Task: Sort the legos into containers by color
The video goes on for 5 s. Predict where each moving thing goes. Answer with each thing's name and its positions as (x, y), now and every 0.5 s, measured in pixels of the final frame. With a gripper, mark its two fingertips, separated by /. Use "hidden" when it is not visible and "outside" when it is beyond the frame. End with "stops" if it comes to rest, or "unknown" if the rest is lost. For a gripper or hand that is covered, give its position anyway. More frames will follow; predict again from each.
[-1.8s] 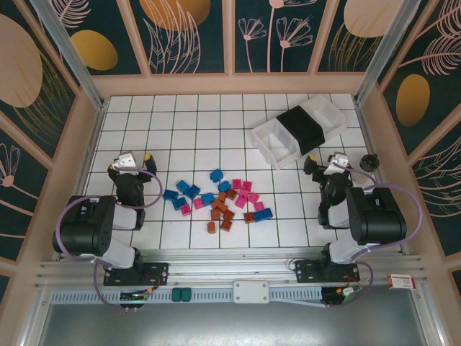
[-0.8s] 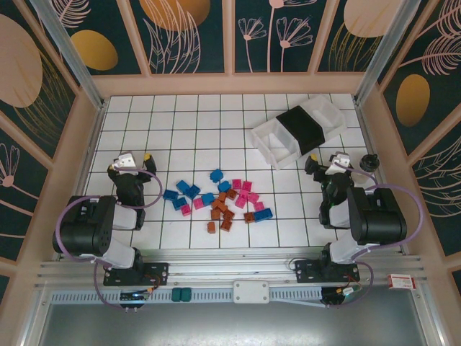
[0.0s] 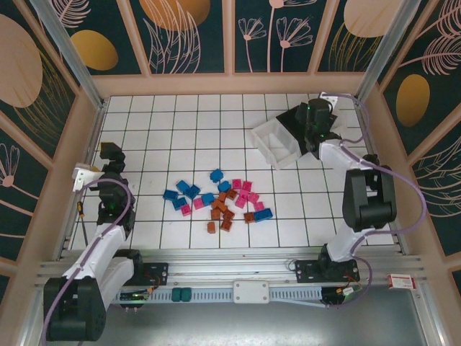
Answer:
white and black three-bin tray: (299, 132) (299, 132) (283, 133) (257, 134) (230, 135) (227, 138) stops
robot's left gripper: (93, 166)/(102, 144) (114, 146)/(124, 128) (133, 153)/(145, 137) (137, 158)/(151, 143) (139, 164)/(153, 149) (140, 168)/(155, 153) (142, 171)/(157, 156) (145, 179)/(159, 167) (153, 198)/(168, 187) (164, 186)/(183, 181) (170, 184)/(188, 181)
robot's right gripper: (307, 107)/(326, 115) (290, 127)/(308, 133) (283, 131)/(291, 133) (252, 129)/(257, 129) (214, 134)/(219, 135) (208, 137)/(212, 139) (210, 141)/(220, 144) (224, 143)/(236, 143) (234, 163)/(245, 163) (243, 167)/(255, 167) (245, 168)/(257, 168)

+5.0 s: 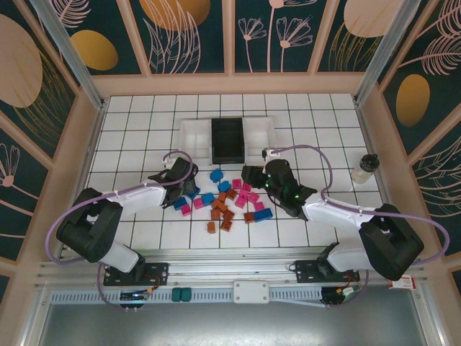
robot's left gripper: (170, 184)/(188, 181) (175, 184)/(189, 182) (176, 184)/(186, 182) (184, 141)/(194, 138) (184, 131)/(204, 126) (170, 148)/(193, 139) (162, 165)/(184, 156) (163, 168)/(186, 159) (161, 171)/(183, 162) (154, 184)/(176, 173) (157, 202)/(178, 190)
robot's right gripper: (245, 168)/(257, 168) (246, 169)/(257, 169) (248, 168)/(259, 168) (250, 168)/(261, 168) (255, 176)/(269, 177) (255, 197)/(270, 197) (252, 205)/(265, 202) (258, 204)/(265, 202) (259, 165)/(267, 165) (254, 134)/(267, 136) (235, 136)/(250, 136)

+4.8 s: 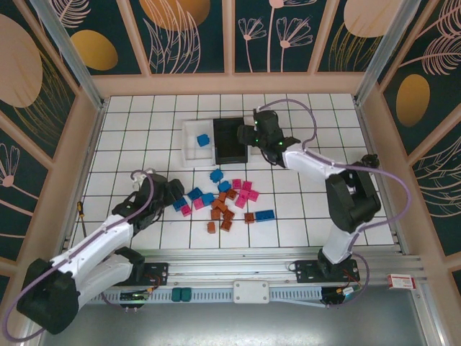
blue lego brick: (179, 203) (179, 204) (181, 212) stops
long blue lego brick: (264, 216) (264, 216) (264, 216) (264, 216) (264, 216) (264, 216) hidden hidden hidden (261, 206) (261, 206)
small pink lego brick: (186, 210) (186, 210) (192, 216) stops
robot's left gripper: (156, 197)/(176, 186) (160, 201)/(179, 190) (162, 197)/(171, 192) (174, 160)/(180, 156) (189, 135)/(198, 132) (184, 130)/(206, 120) (178, 164)/(200, 156) (172, 167)/(195, 159) (169, 168)/(191, 159) (168, 169)/(191, 160) (163, 177)/(185, 167)
robot's right gripper: (243, 131)/(258, 132) (239, 145)/(254, 144) (245, 149)/(260, 148) (250, 156)/(264, 155) (258, 172)/(272, 172) (258, 195)/(273, 195) (240, 216)/(253, 213) (244, 229)/(258, 225) (241, 219)/(253, 216) (240, 205)/(247, 202) (226, 141)/(233, 141)

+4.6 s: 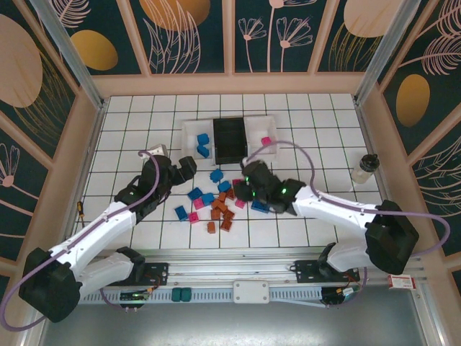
long blue lego brick: (261, 206) (261, 206) (261, 206) (261, 207) (260, 207) hidden hidden hidden hidden hidden (193, 143)
robot's left gripper: (167, 170)/(190, 161) (162, 180)/(184, 170) (161, 190)/(183, 180) (165, 191)/(188, 182) (169, 190)/(191, 182) (169, 192)/(191, 183) (162, 189)/(184, 179) (159, 192)/(179, 183) (165, 204)/(182, 196) (172, 211)/(186, 206) (174, 209)/(181, 207)
robot's right gripper: (238, 188)/(245, 186) (225, 140)/(232, 140) (221, 136)/(234, 135) (248, 188)/(263, 185) (251, 202)/(266, 199) (248, 212)/(260, 209) (230, 189)/(236, 186) (192, 136)/(198, 134) (189, 136)/(201, 133) (207, 152)/(220, 148) (229, 159)/(243, 156)

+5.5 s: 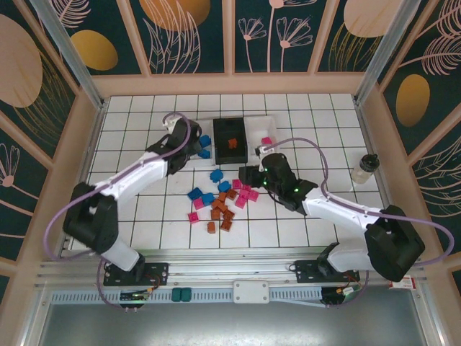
small pink lego brick: (253, 195) (253, 195) hidden hidden hidden hidden hidden hidden hidden hidden (255, 134)
robot's left gripper: (185, 143)/(191, 141) (190, 128)/(203, 124) (185, 132)/(209, 125) (175, 174)/(197, 166) (174, 177)/(196, 170) (174, 180)/(196, 172) (174, 181)/(197, 174) (174, 182)/(197, 175) (173, 184)/(195, 177) (173, 191)/(193, 185) (177, 200)/(195, 195)
robot's right gripper: (242, 169)/(255, 167) (245, 180)/(258, 178) (246, 190)/(260, 189) (253, 193)/(265, 194) (263, 193)/(273, 194) (261, 190)/(276, 193) (263, 194)/(276, 195) (258, 181)/(268, 181) (259, 131)/(268, 132) (252, 123)/(266, 125) (245, 150)/(259, 150)

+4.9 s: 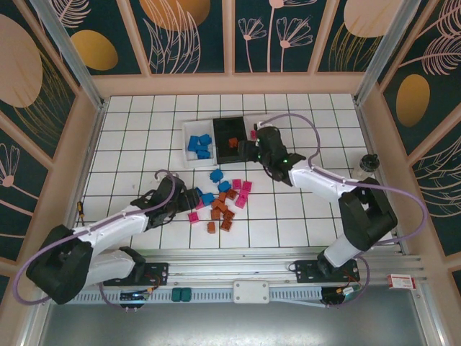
blue lego brick: (195, 194) (189, 195) (184, 197) hidden hidden hidden hidden (198, 140) stops
robot's left gripper: (176, 201)/(194, 196) (182, 193)/(194, 190) (167, 194)/(183, 188) (166, 197)/(188, 192) (171, 195)/(184, 192) (183, 166)/(194, 163) (189, 140)/(205, 136) (182, 141)/(206, 134) (172, 180)/(194, 173) (170, 186)/(192, 178) (170, 189)/(192, 182)
robot's right gripper: (243, 145)/(257, 145) (251, 153)/(265, 153) (252, 152)/(266, 152) (252, 153)/(266, 154) (253, 152)/(267, 153) (256, 154)/(270, 155) (255, 163)/(268, 163) (242, 192)/(255, 190) (236, 203)/(250, 202) (240, 200)/(249, 200) (251, 175)/(259, 175)

